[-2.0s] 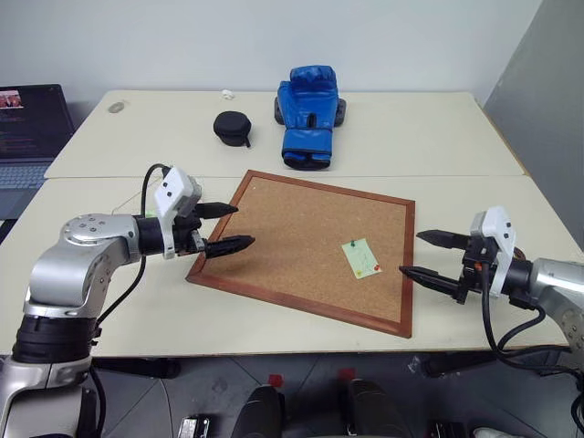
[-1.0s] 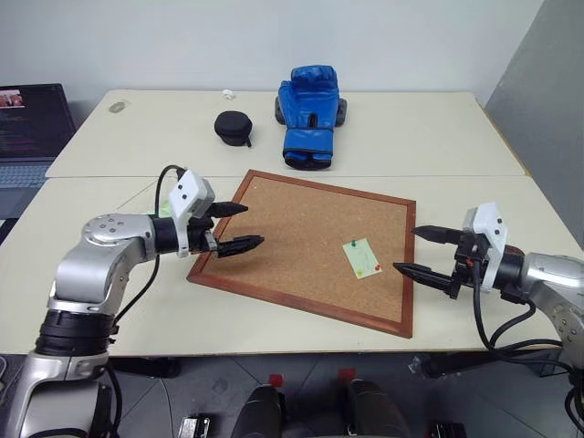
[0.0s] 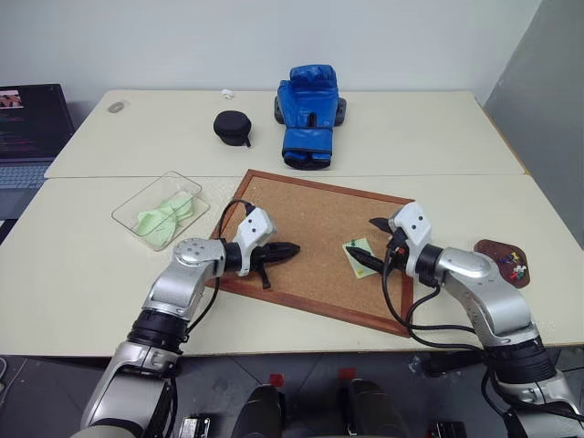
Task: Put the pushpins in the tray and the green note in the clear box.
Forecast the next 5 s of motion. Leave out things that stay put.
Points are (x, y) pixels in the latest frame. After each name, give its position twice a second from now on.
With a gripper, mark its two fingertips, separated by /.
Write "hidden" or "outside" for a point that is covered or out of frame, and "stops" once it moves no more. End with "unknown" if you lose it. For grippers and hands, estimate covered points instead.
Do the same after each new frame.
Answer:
green pushpin: (352, 244) (352, 244) (352, 244) hidden hidden hidden hidden hidden hidden (499, 248) (499, 248)
right gripper: (369, 221)/(346, 247) (358, 227)/(338, 250) (349, 232)/(338, 245) (343, 236)/(342, 239) (363, 230)/(362, 233) (411, 214)/(410, 217) (463, 213)/(462, 216) (494, 247)/(493, 250) (496, 242)/(486, 255) (402, 248)/(388, 273) (376, 255)/(363, 278)

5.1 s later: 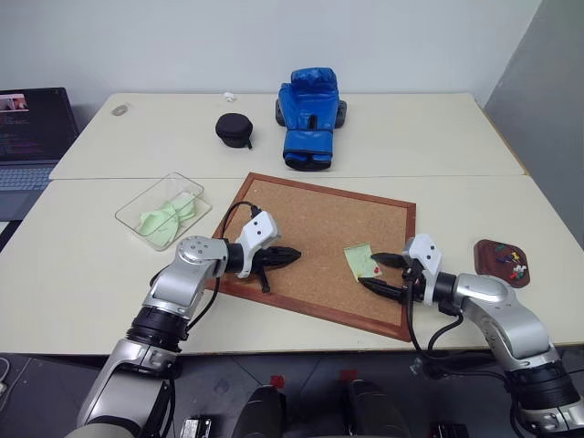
red pushpin: (376, 267) (376, 267) hidden hidden hidden hidden hidden (501, 268) stops
right gripper: (370, 256)/(358, 279) (366, 263)/(362, 272) (368, 262)/(367, 264) (387, 244)/(386, 247) (472, 229)/(471, 232) (497, 258)/(494, 262) (495, 242)/(480, 251) (371, 253)/(359, 283) (351, 260)/(340, 286) (351, 267)/(347, 276) (352, 262)/(350, 266)

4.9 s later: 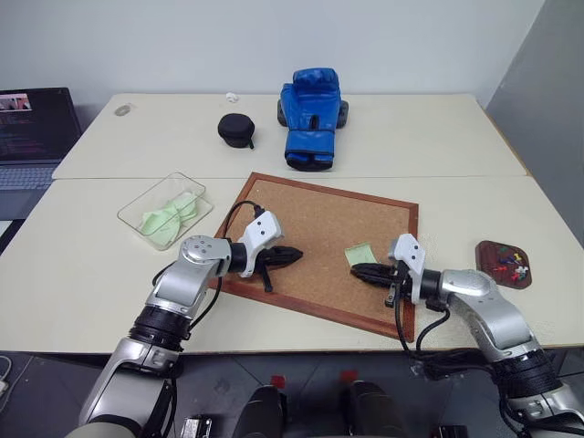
left gripper: (303, 252)/(303, 255) (304, 252)/(304, 255) (305, 236)/(312, 254) (336, 210)/(348, 247) (349, 213)/(359, 255) (345, 212)/(356, 252) (342, 217)/(354, 253) (353, 230)/(364, 264) (360, 243)/(368, 269) (358, 248)/(363, 259) (350, 245)/(352, 248)
right gripper: (351, 267)/(350, 271) (352, 240)/(350, 245) (397, 241)/(395, 245) (485, 243)/(484, 245) (495, 249)/(493, 252) (499, 245)/(482, 251) (488, 237)/(452, 254) (449, 248)/(420, 275) (427, 255)/(403, 289) (430, 254)/(404, 287) (418, 243)/(392, 278)

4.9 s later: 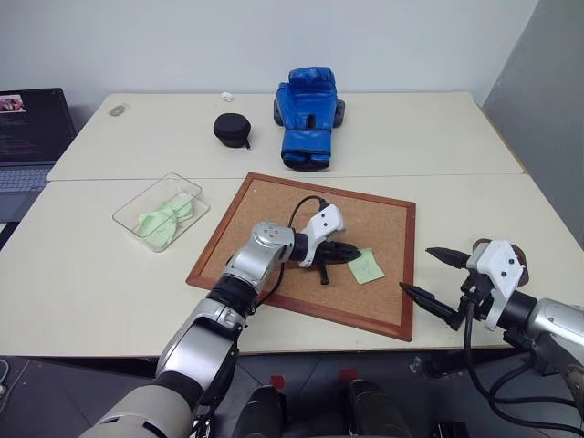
light green paper note: (365, 266) (320, 235) (193, 167) (160, 185) (153, 197) (147, 203) (143, 204) (147, 204) (146, 203) (157, 192) (160, 207)
left gripper: (360, 251)/(361, 255) (312, 219)/(313, 222) (174, 161)/(177, 164) (150, 179)/(154, 181) (141, 193)/(160, 190) (124, 199)/(158, 195) (115, 199)/(153, 195) (122, 203)/(160, 200) (120, 203)/(157, 201) (130, 189)/(170, 186) (136, 191)/(166, 186)
right gripper: (425, 249)/(399, 283) (388, 220)/(366, 259) (328, 202)/(313, 247) (324, 200)/(310, 246) (326, 199)/(311, 244) (331, 197)/(314, 241) stops

